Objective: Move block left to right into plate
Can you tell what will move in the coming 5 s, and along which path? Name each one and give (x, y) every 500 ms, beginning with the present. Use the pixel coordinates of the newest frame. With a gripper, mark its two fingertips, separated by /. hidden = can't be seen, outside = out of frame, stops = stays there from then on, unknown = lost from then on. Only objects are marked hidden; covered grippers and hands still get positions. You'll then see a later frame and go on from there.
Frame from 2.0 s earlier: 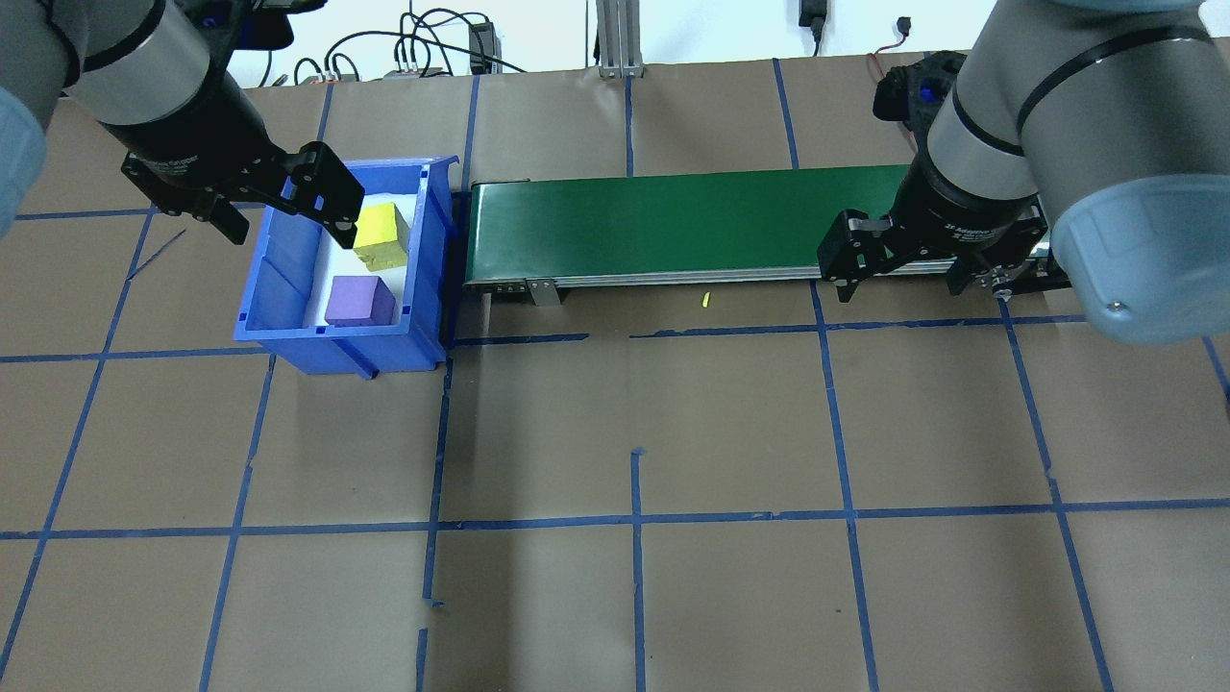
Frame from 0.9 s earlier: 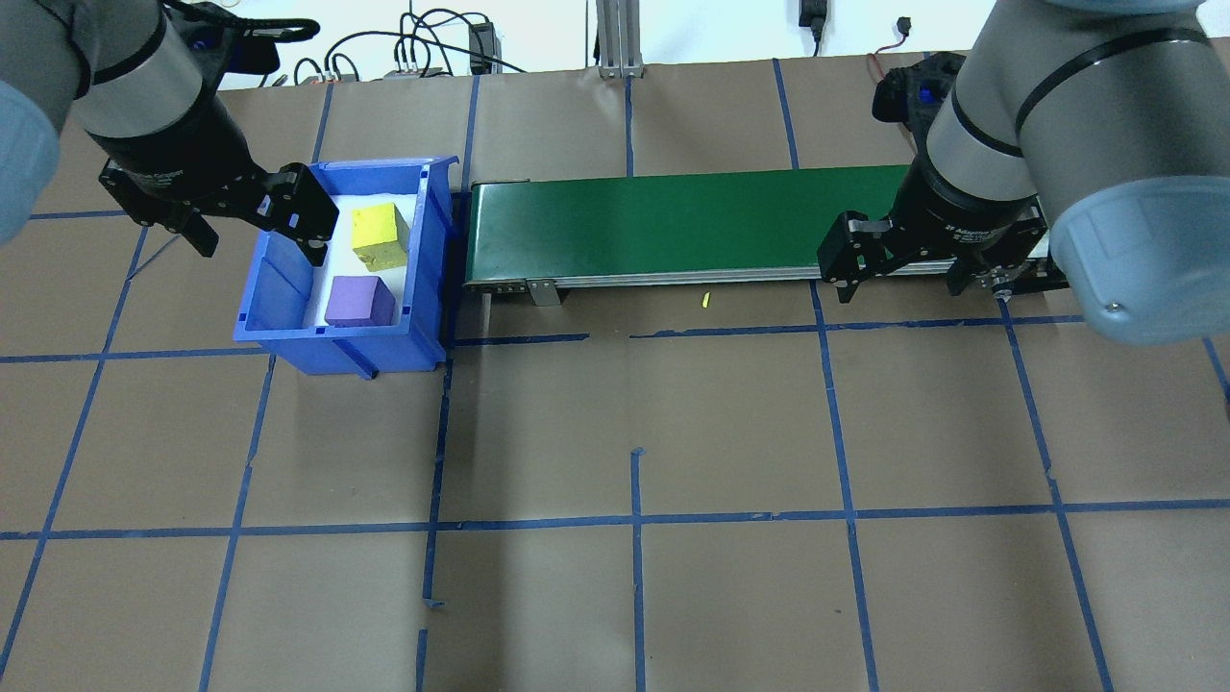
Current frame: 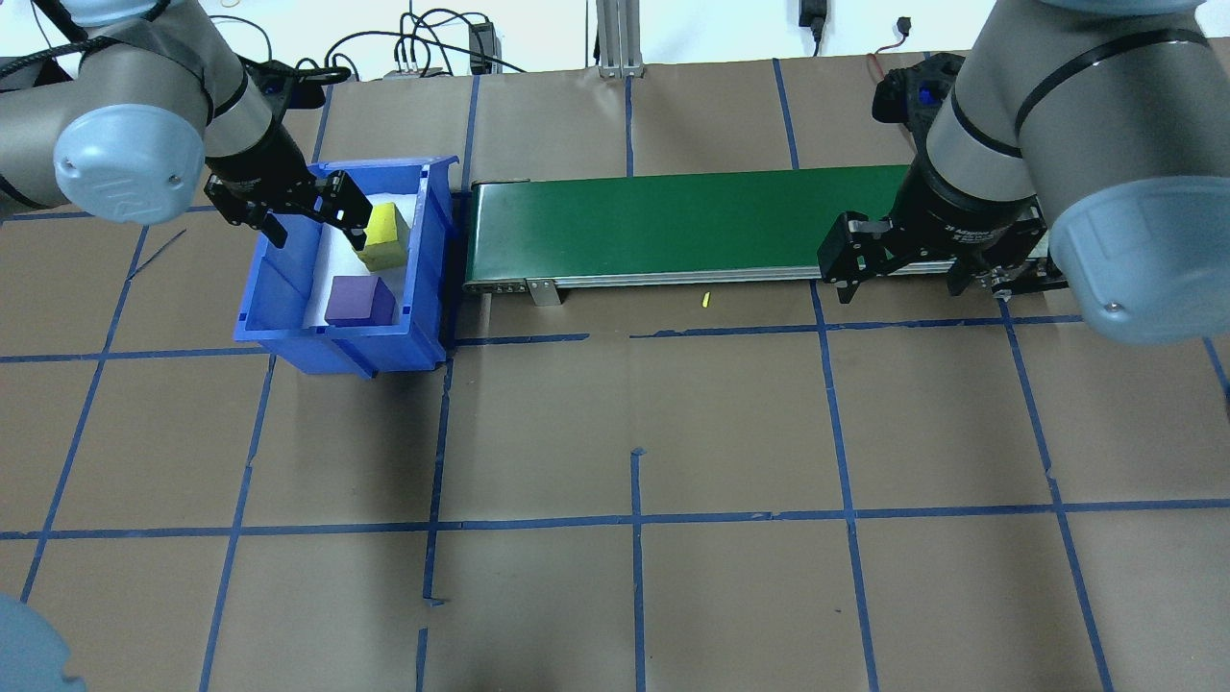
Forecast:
purple block: (359, 302) (359, 302) (359, 302) (350, 286) (327, 213) (412, 185) (486, 206) (524, 222) (550, 220) (576, 219) (599, 217)
robot's left gripper: (286, 241)/(359, 244) (310, 273)/(377, 277) (345, 305)/(377, 306) (347, 291)/(368, 292) (323, 211)/(350, 210) (420, 173)/(450, 172) (476, 194)/(531, 191) (479, 213)/(548, 210) (457, 152)/(528, 147) (353, 158)/(424, 143) (330, 199)/(395, 181)
robot's right gripper: (845, 294)/(948, 288) (845, 295)/(947, 289) (845, 295)/(948, 289) (845, 295)/(947, 289) (845, 295)/(947, 289) (845, 295)/(947, 289) (845, 295)/(947, 289) (841, 288)/(942, 282) (794, 222)/(886, 226) (735, 159)/(814, 179) (711, 157)/(780, 183)

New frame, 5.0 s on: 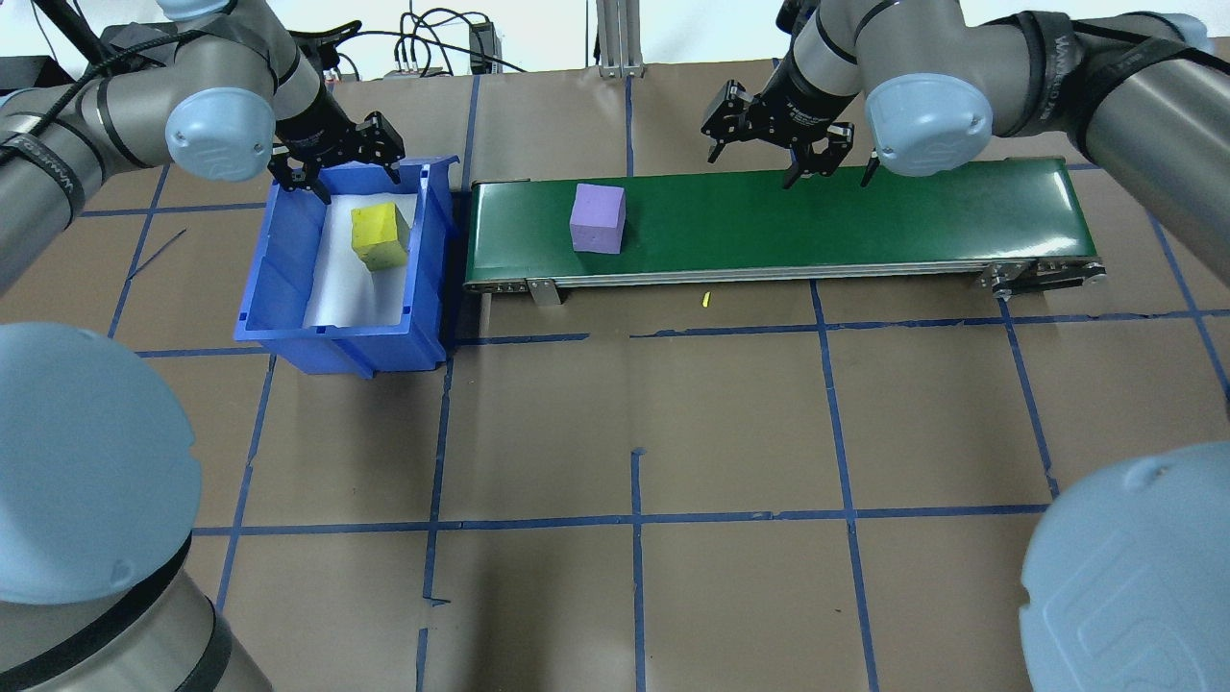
purple block: (598, 217) (623, 217) (648, 216) (674, 215) (702, 214) (722, 216) (789, 194) (1040, 181) hidden hidden hidden
yellow block: (381, 235) (381, 235) (372, 233) (344, 214) (343, 198) (408, 194) (463, 198) (485, 203) (497, 208) (510, 217) (533, 219)
robot's left gripper: (330, 197)/(395, 179) (346, 230)/(399, 215) (360, 239)/(390, 231) (330, 214)/(362, 209) (322, 197)/(359, 192) (390, 191)/(426, 190) (454, 192)/(487, 193) (474, 199)/(507, 201) (483, 203)/(520, 204) (474, 211)/(541, 212) (444, 187)/(518, 187)
robot's right gripper: (712, 157)/(781, 182) (696, 163)/(761, 196) (688, 182)/(752, 215) (684, 186)/(748, 218) (682, 181)/(745, 213) (698, 210)/(728, 222) (751, 198)/(778, 201) (1012, 189)/(1039, 174) outside outside outside

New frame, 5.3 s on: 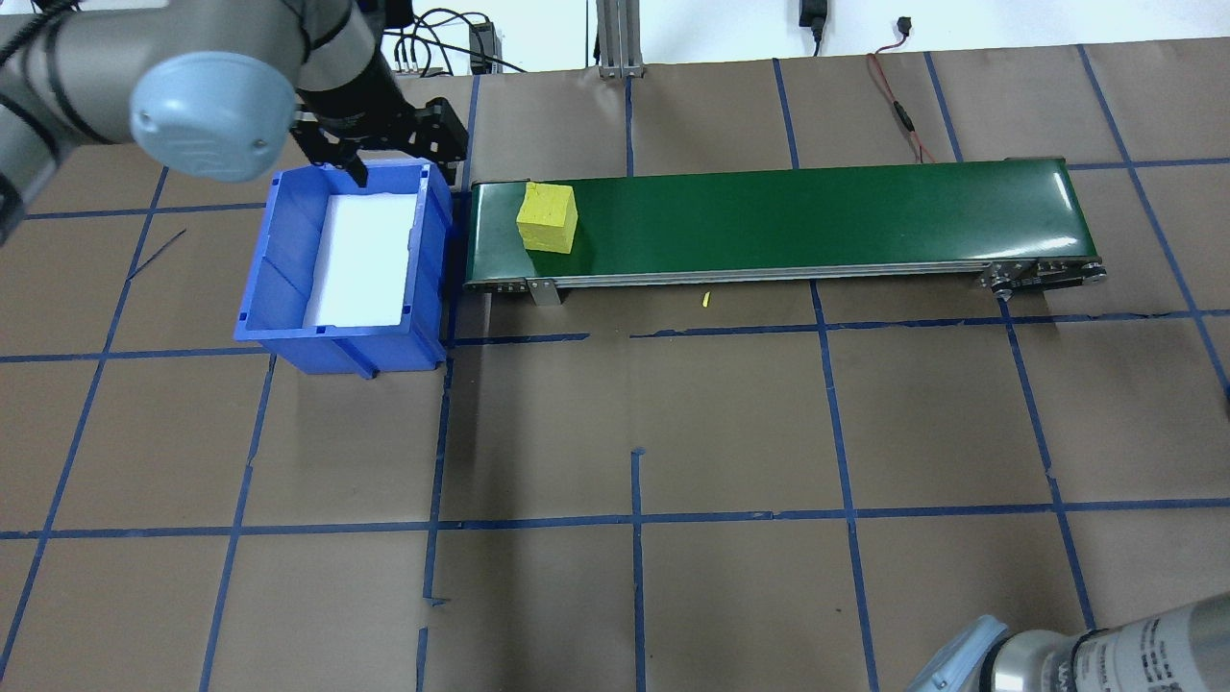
yellow block: (548, 217) (571, 215) (596, 215) (623, 214) (649, 213) (674, 212) (702, 210) (728, 210) (753, 212) (776, 217) (863, 210)
robot's left gripper: (374, 181)/(455, 180) (210, 222)/(309, 221) (228, 250)/(334, 243) (232, 241)/(343, 235) (224, 237)/(336, 231) (225, 241)/(337, 235) (226, 243)/(337, 236) (195, 252)/(309, 242) (191, 262)/(305, 251) stops
robot's right gripper: outside (1091, 254)/(1156, 236) (910, 203)/(981, 204) (785, 174)/(849, 195) (755, 174)/(817, 200) (733, 174)/(793, 204) (731, 176)/(791, 207) (731, 176)/(791, 207) (731, 179)/(790, 209) (749, 215)/(784, 228) (825, 220)/(861, 216)

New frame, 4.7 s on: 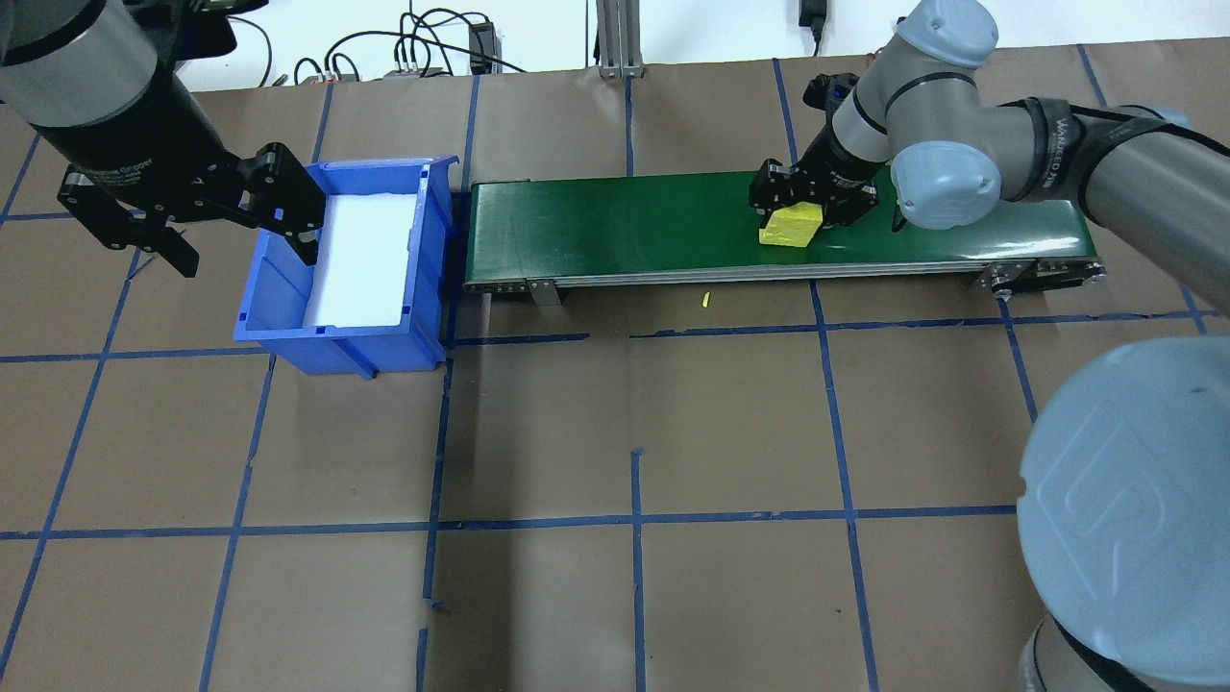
yellow block: (790, 221) (925, 216) (1172, 288) hidden hidden hidden hidden hidden hidden hidden hidden
robot's right gripper: (765, 226)/(800, 234) (898, 227)/(935, 218) (1154, 321)/(1192, 306) outside outside outside outside (1164, 291)/outside (980, 203)/(1080, 192) (868, 235)/(971, 225) (849, 261)/(950, 250)

